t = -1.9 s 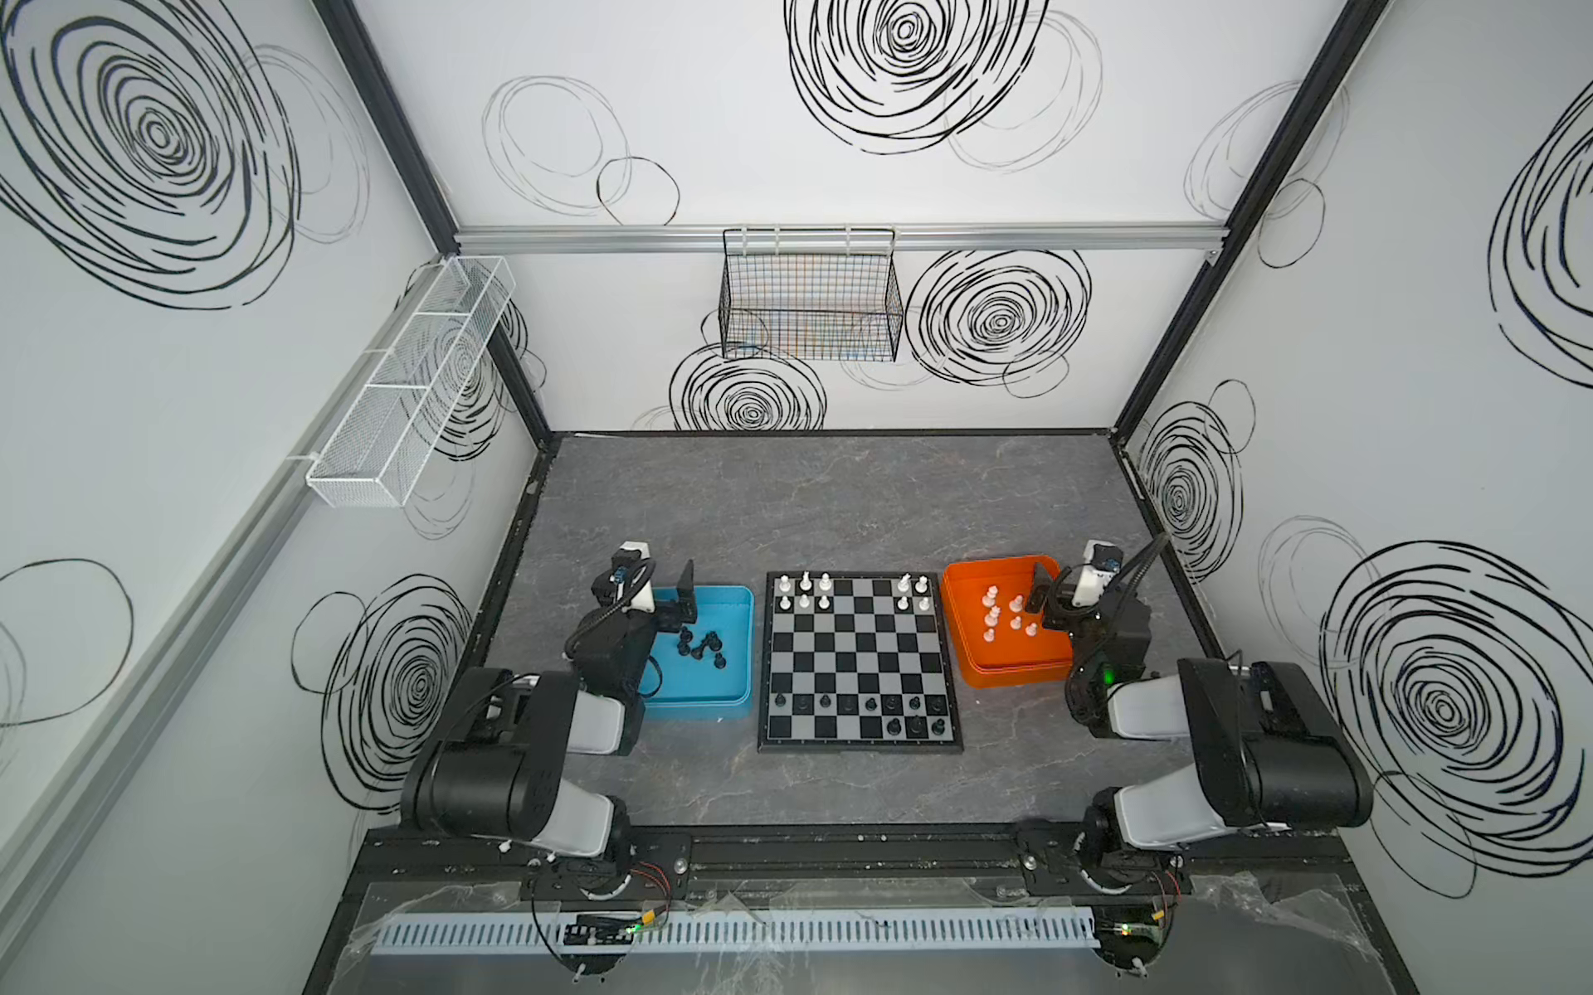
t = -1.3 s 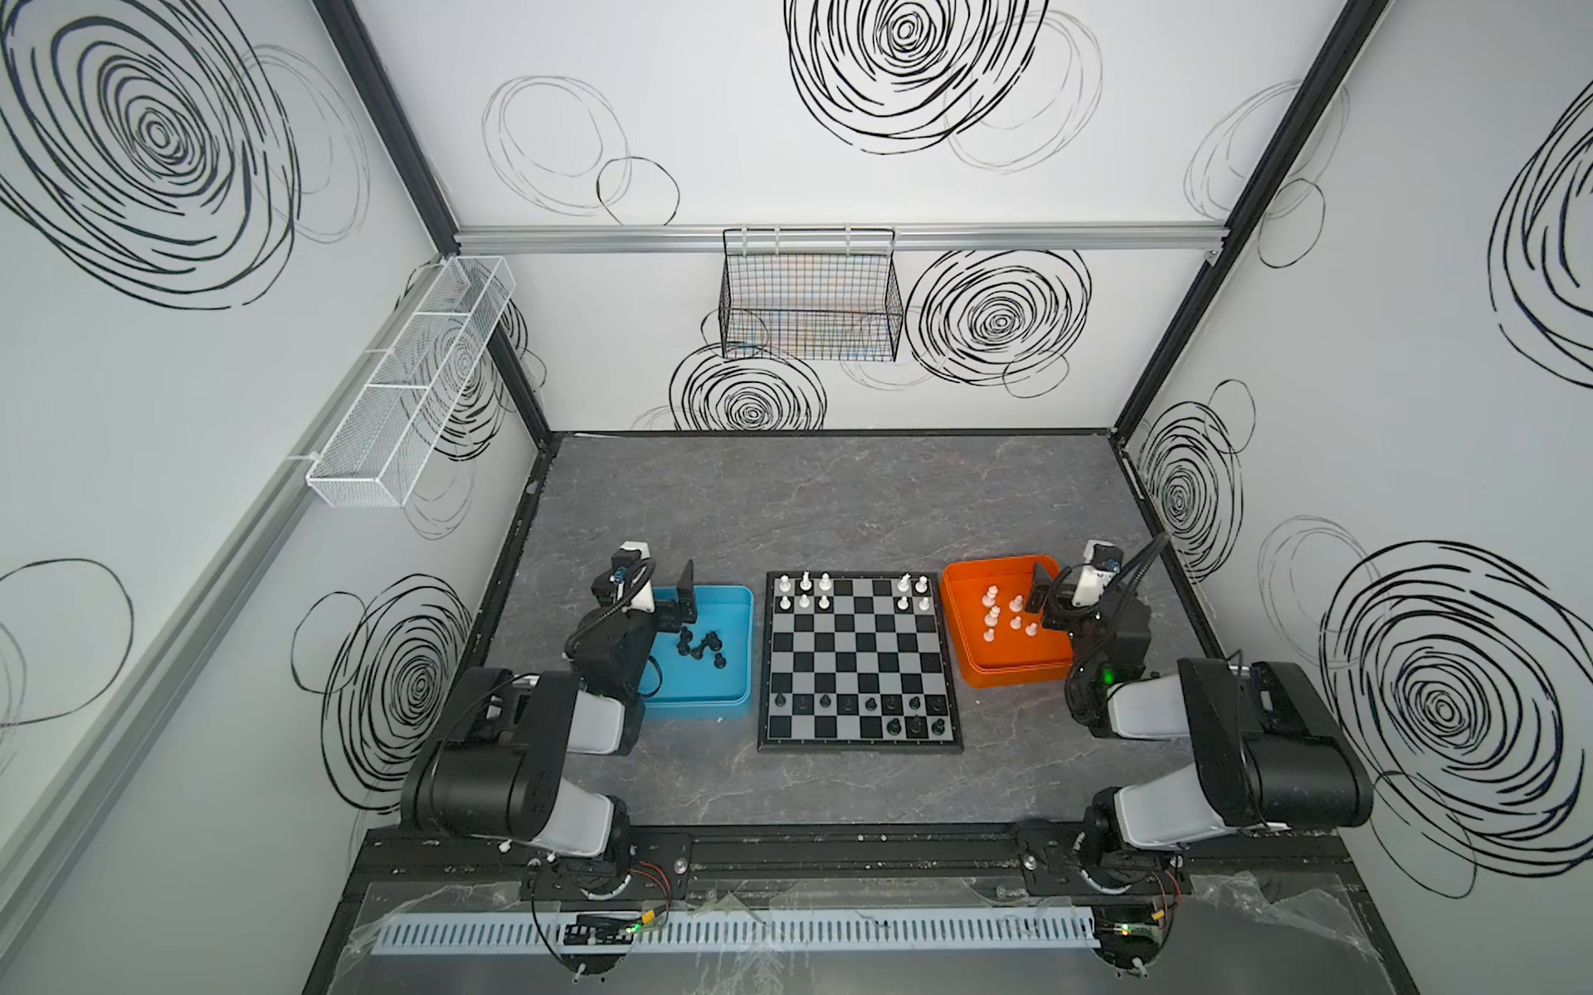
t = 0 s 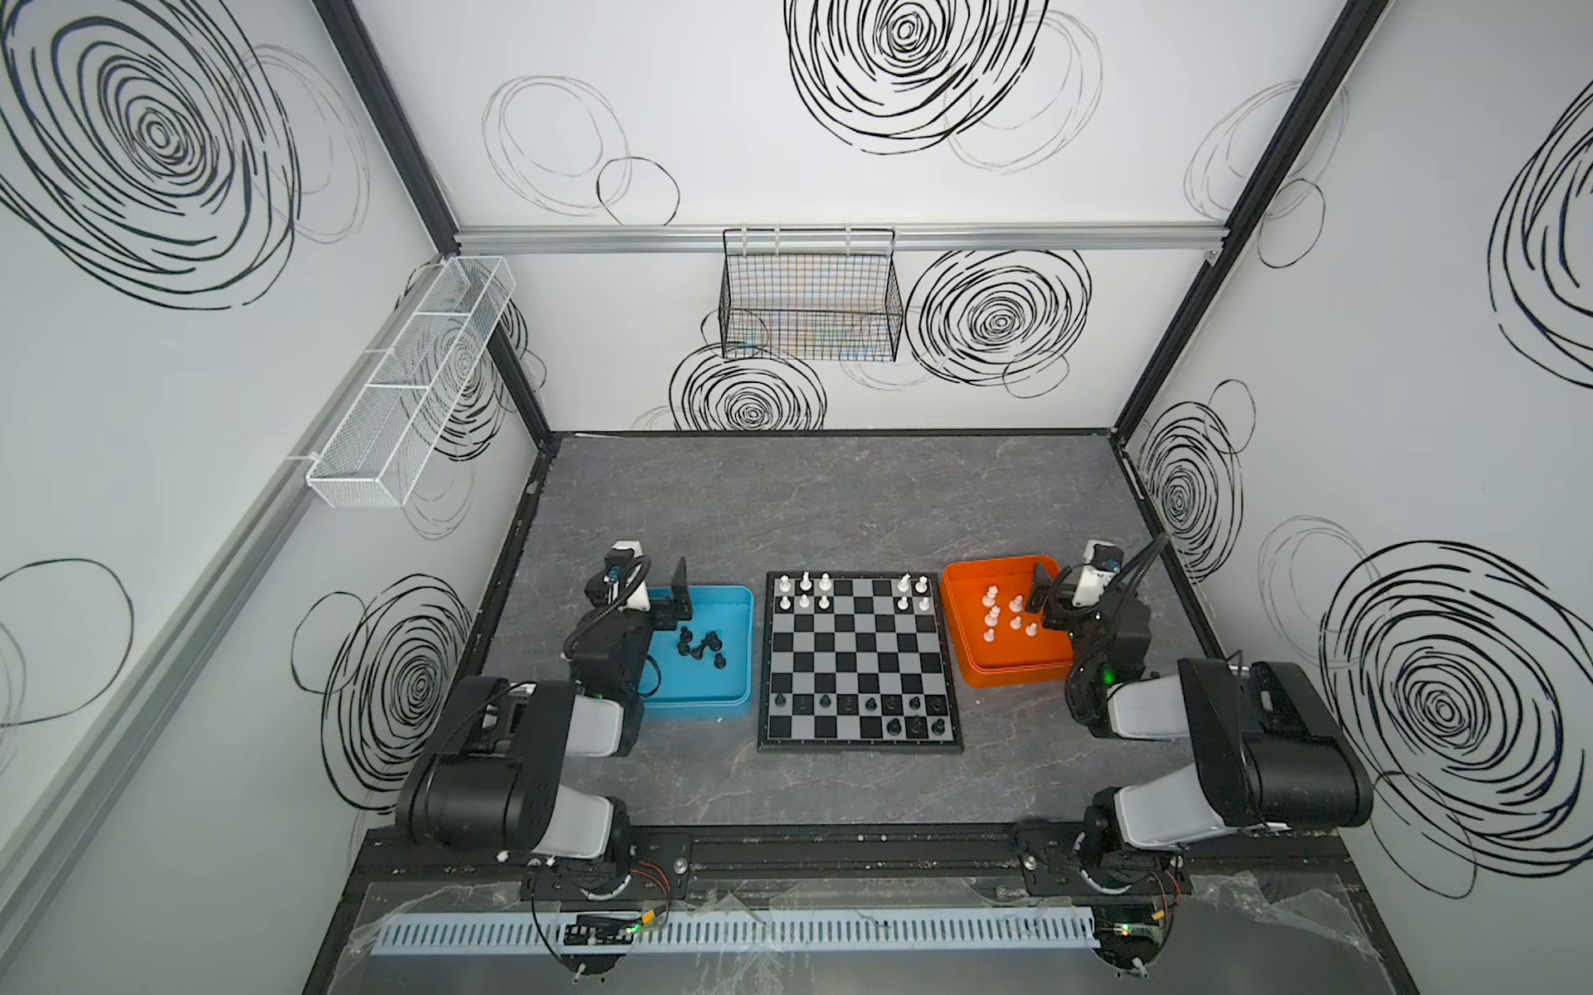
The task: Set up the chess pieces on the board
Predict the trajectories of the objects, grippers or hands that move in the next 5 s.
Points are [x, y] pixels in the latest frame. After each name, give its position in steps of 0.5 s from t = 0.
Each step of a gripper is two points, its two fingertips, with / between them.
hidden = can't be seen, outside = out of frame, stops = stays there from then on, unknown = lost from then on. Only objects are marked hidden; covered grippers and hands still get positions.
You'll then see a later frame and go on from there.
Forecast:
robot's left gripper: [620, 559]/[679, 560] [581, 485]/[649, 483] [597, 466]/[664, 469] [604, 483]/[668, 480] [659, 490]/[717, 492] [654, 511]/[712, 513] [663, 515]/[719, 518] stops
robot's right gripper: [1037, 566]/[1099, 574] [1037, 566]/[1099, 574] [1058, 491]/[1123, 504] [1030, 488]/[1091, 500] [1002, 534]/[1050, 538] [984, 556]/[1024, 558] [985, 576]/[1016, 578] [979, 585]/[1009, 586] stops

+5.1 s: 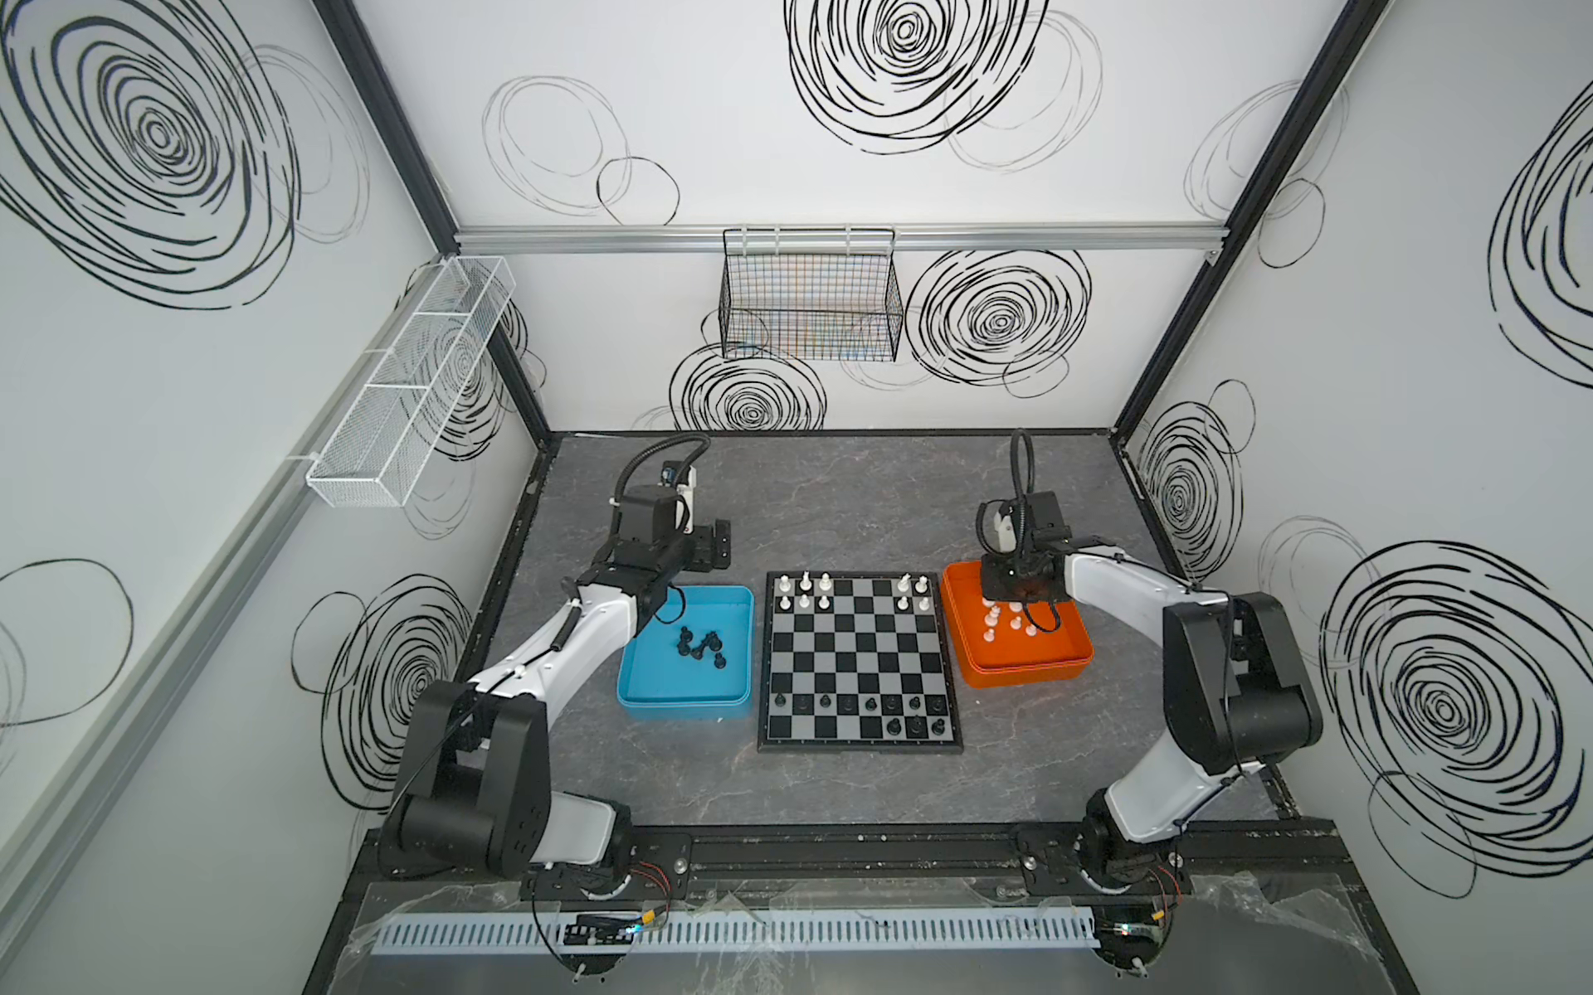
tall white chess piece: [991, 595] [991, 595] [991, 595] [991, 595] [991, 583] hidden hidden [871, 565] [864, 574] stops
robot's right gripper: [981, 584]/[999, 585] [981, 584]/[997, 585] [980, 586]/[996, 587] [984, 588]/[994, 589] [987, 575]/[998, 575] [938, 530]/[949, 529] [875, 549]/[884, 546] [858, 555]/[867, 552] [854, 563]/[864, 560] stops

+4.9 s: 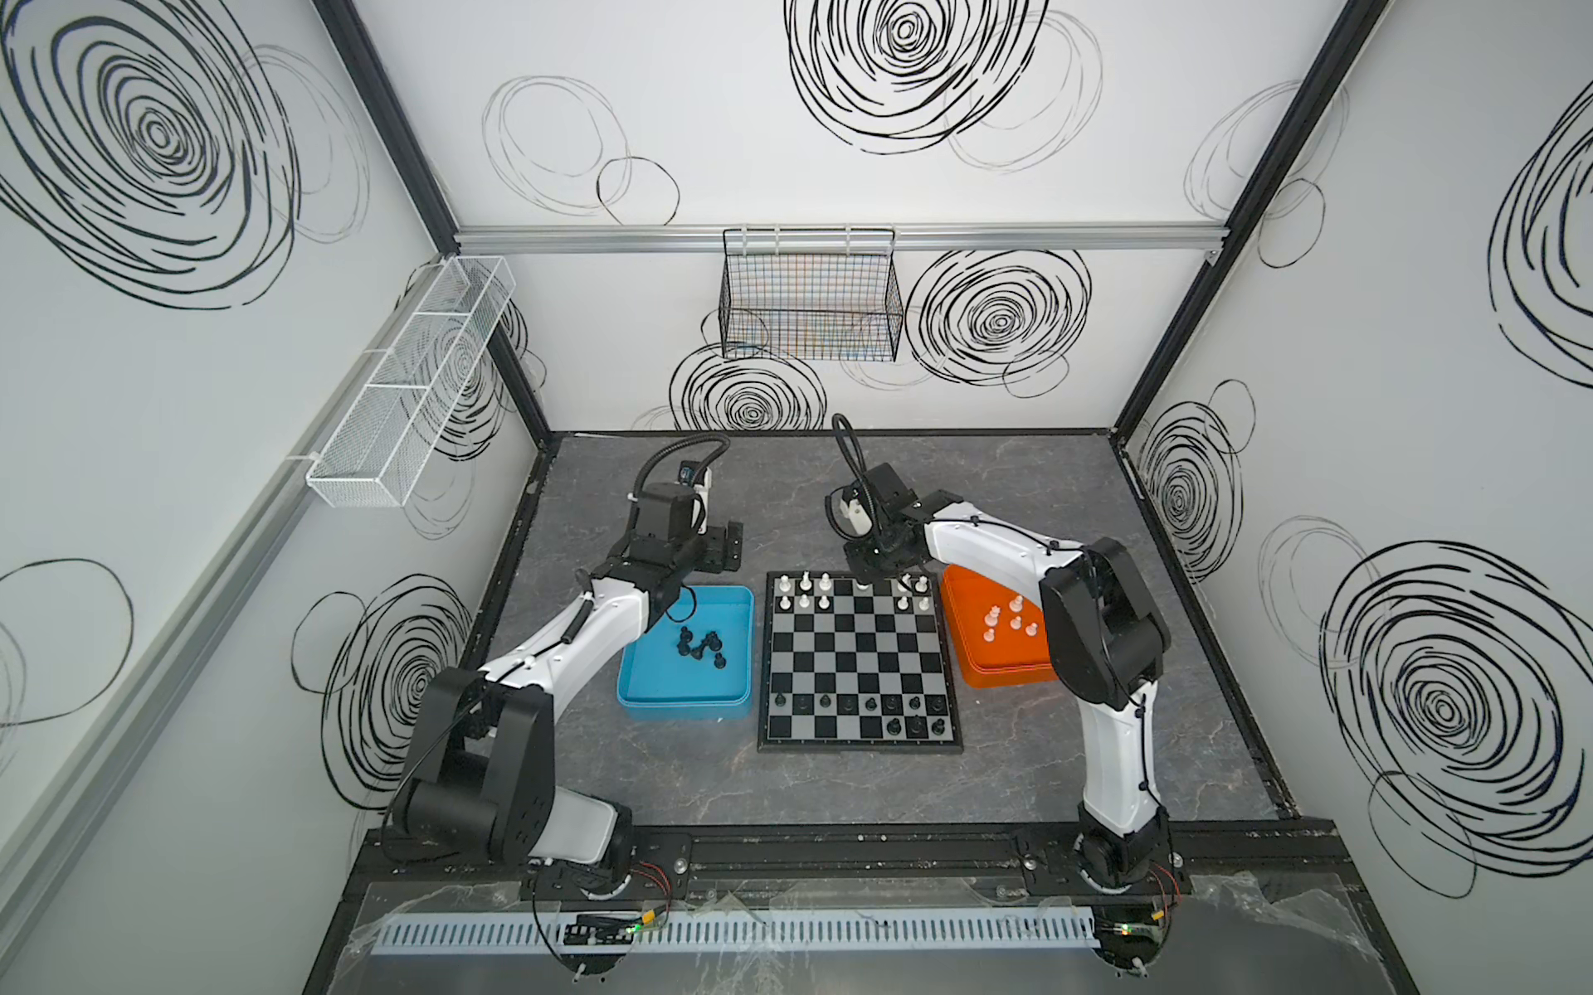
robot's left gripper: [681, 519]/[737, 526] [681, 519]/[737, 525] [681, 519]/[738, 525] [681, 519]/[738, 525] [672, 524]/[729, 525] [644, 557]/[705, 547] [680, 615]/[724, 610] [697, 632]/[731, 628] [711, 623]/[732, 620] stops
robot's right gripper: [854, 572]/[864, 569] [853, 574]/[863, 571] [853, 575]/[863, 571] [851, 576]/[865, 571] [847, 576]/[879, 565] [867, 519]/[908, 509] [891, 523]/[932, 517] [897, 529]/[937, 525] stops

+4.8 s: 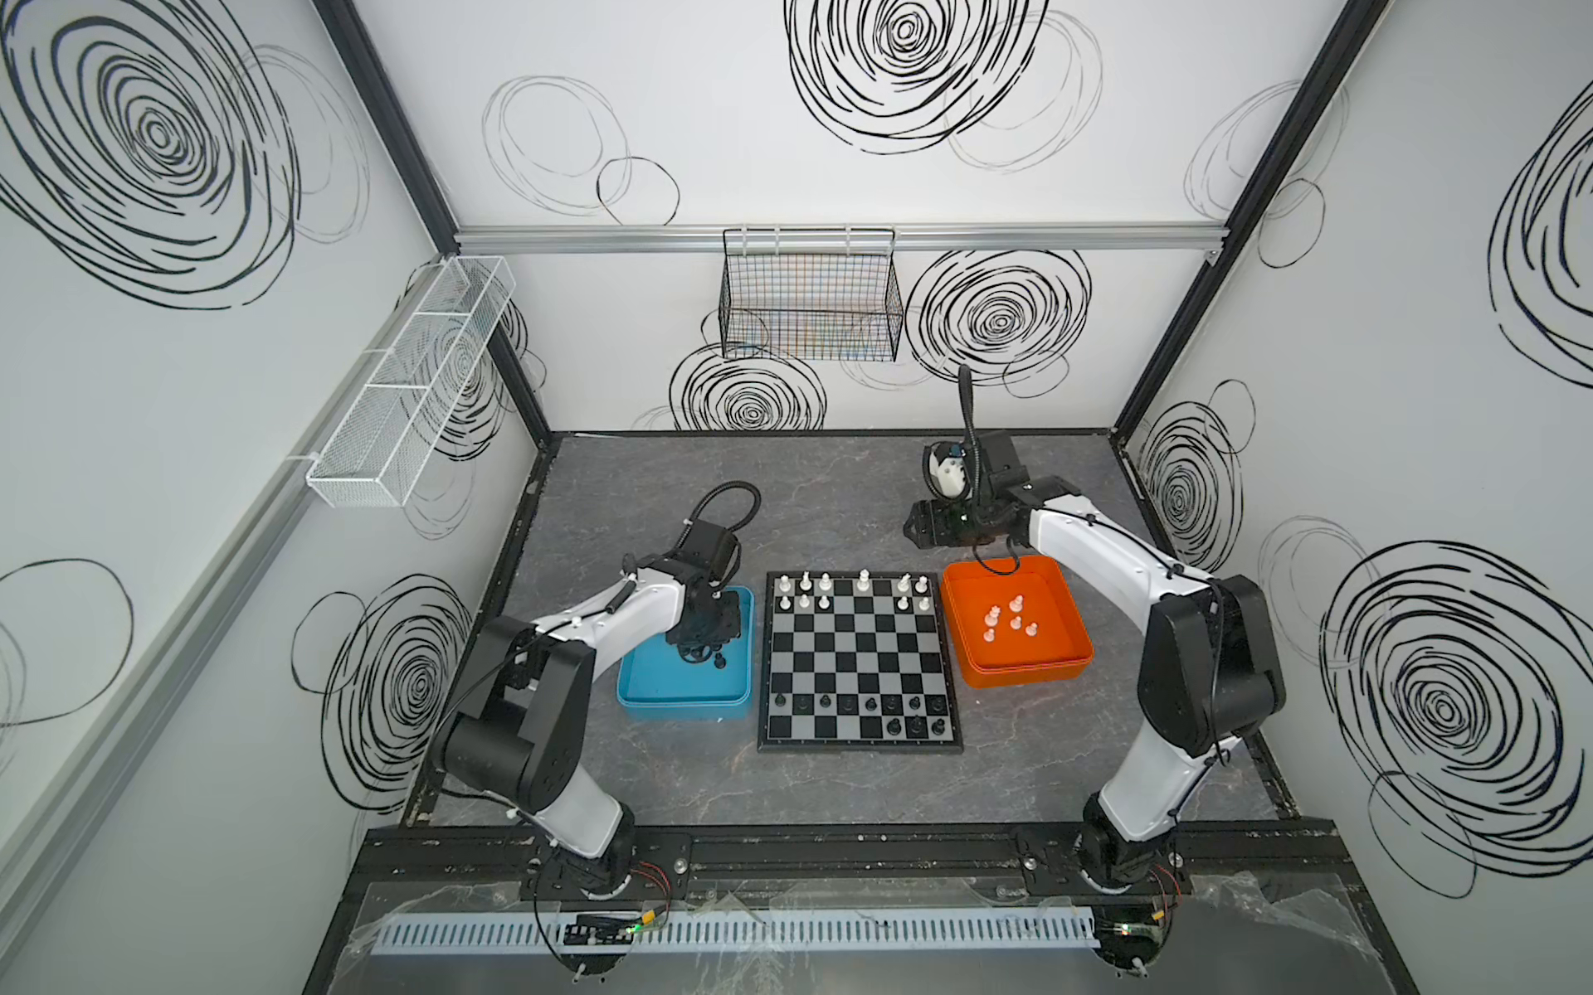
black chess piece: [714, 642] [716, 636] [717, 629] [742, 619] hidden hidden hidden hidden hidden hidden hidden
robot's left gripper: [716, 628]/[728, 627] [717, 631]/[724, 630] [717, 614]/[723, 613] [748, 600]/[754, 600] [797, 646]/[803, 647] [840, 686]/[847, 688] [854, 704]/[860, 708] [863, 703]/[871, 708] stops
robot's right gripper: [906, 531]/[942, 529] [906, 532]/[942, 530] [907, 530]/[943, 529] [912, 524]/[949, 523] [922, 522]/[959, 521] [928, 529]/[966, 529] [936, 534]/[974, 534] [941, 537]/[979, 537] stops

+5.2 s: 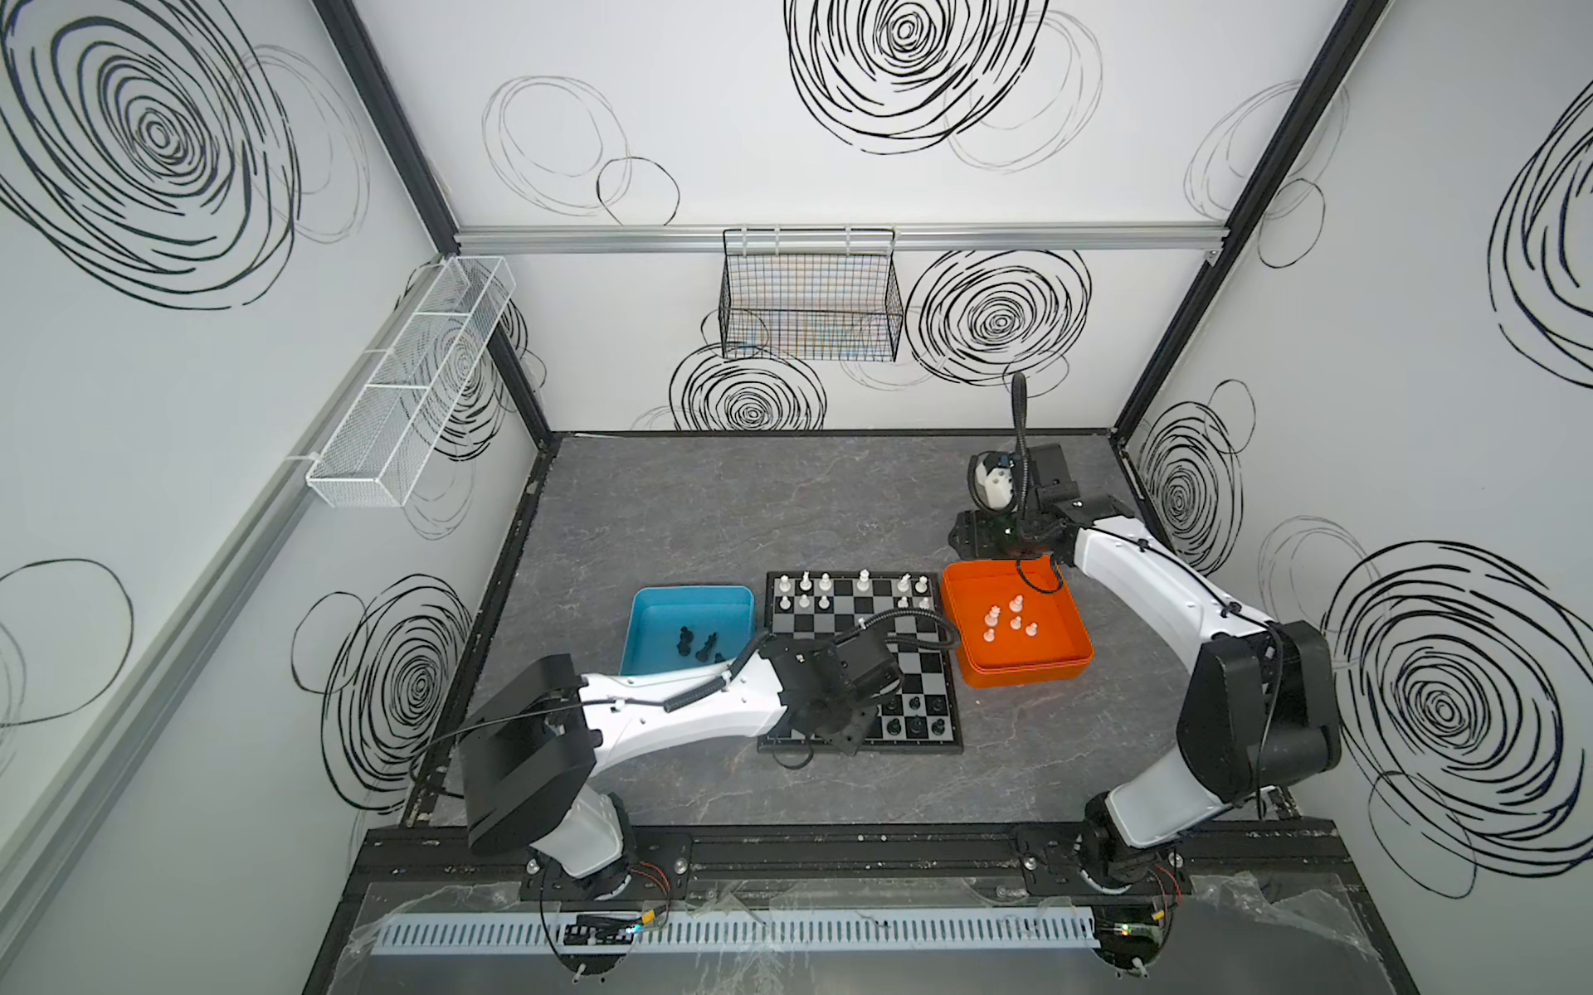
robot's left gripper: [848, 712]/[868, 724] [846, 718]/[864, 729] [856, 720]/[873, 731] [858, 720]/[875, 730] [852, 718]/[871, 729] [854, 664]/[892, 683] [835, 553]/[896, 572] [791, 533]/[851, 543] [781, 537]/[839, 546] stops
robot's right gripper: [951, 540]/[989, 540] [953, 539]/[991, 539] [955, 537]/[994, 538] [956, 540]/[995, 541] [957, 540]/[995, 541] [964, 538]/[1004, 539] [971, 570]/[1010, 572] [974, 588]/[1006, 591] [976, 611]/[1007, 614] stops

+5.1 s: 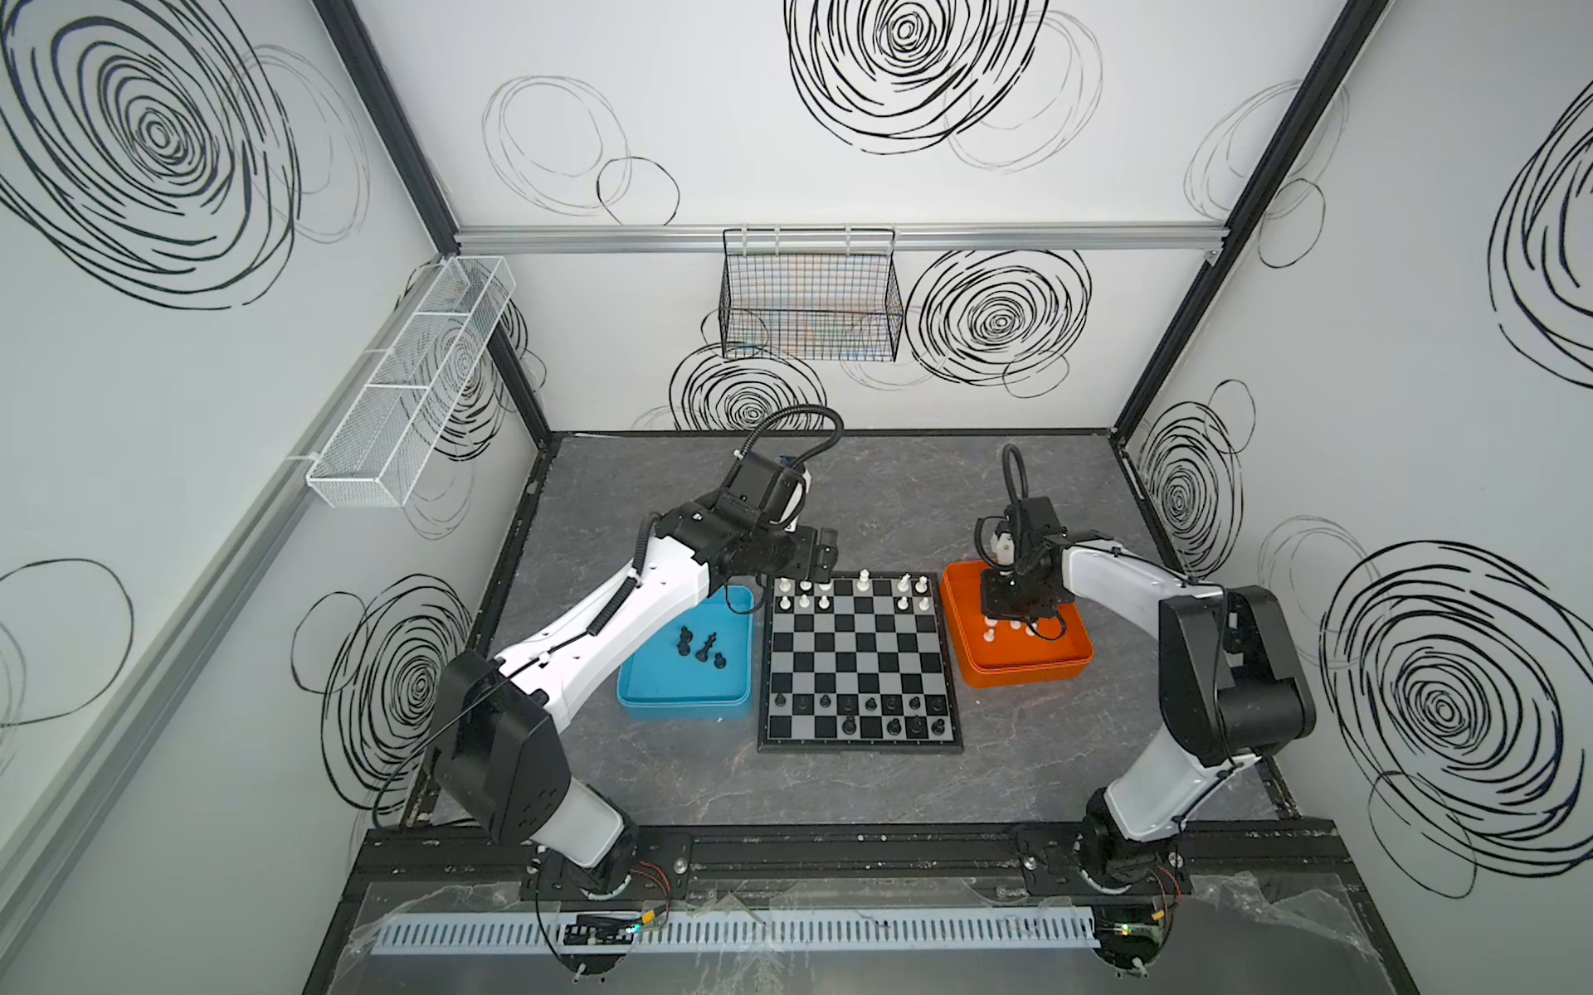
tall white chess piece: [993, 614] [993, 614] [993, 614] [993, 614] [993, 614] hidden hidden hidden [844, 575] stops
robot's left gripper: [783, 544]/[840, 553] [786, 546]/[843, 555] [786, 547]/[843, 556] [786, 550]/[843, 559] [786, 551]/[843, 559] [771, 545]/[828, 550] [699, 534]/[756, 529] [692, 547]/[748, 541] stops
robot's right gripper: [982, 611]/[997, 612] [986, 603]/[996, 604] [982, 605]/[1002, 606] [983, 613]/[999, 614] [987, 611]/[996, 611] [954, 542]/[963, 542] [856, 533]/[864, 531] [839, 558]/[847, 555] [838, 574]/[845, 570] stops

